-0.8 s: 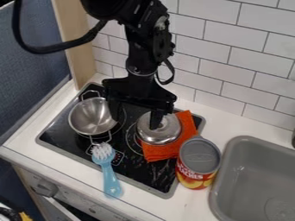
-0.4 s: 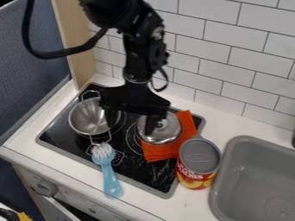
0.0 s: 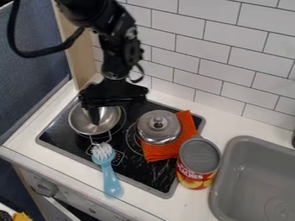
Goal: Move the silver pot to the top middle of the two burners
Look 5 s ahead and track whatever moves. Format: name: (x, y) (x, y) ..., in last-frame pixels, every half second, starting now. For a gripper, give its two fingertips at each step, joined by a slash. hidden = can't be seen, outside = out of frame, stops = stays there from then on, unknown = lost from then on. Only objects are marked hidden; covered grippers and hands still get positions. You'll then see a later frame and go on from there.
silver pot: (95, 117) (95, 117) (95, 117) (95, 117) (95, 117) (91, 118) (97, 116) (112, 97) (129, 91) (138, 95) (137, 98)
black gripper: (96, 125)/(134, 121) (71, 127)/(103, 116) (56, 135)/(84, 119) (60, 142)/(85, 125) (62, 143)/(81, 129) (72, 135)/(77, 132) (77, 129)/(82, 126) (94, 108)/(99, 104) (113, 101)/(118, 98) (122, 106)/(127, 103) (116, 115)/(128, 108)

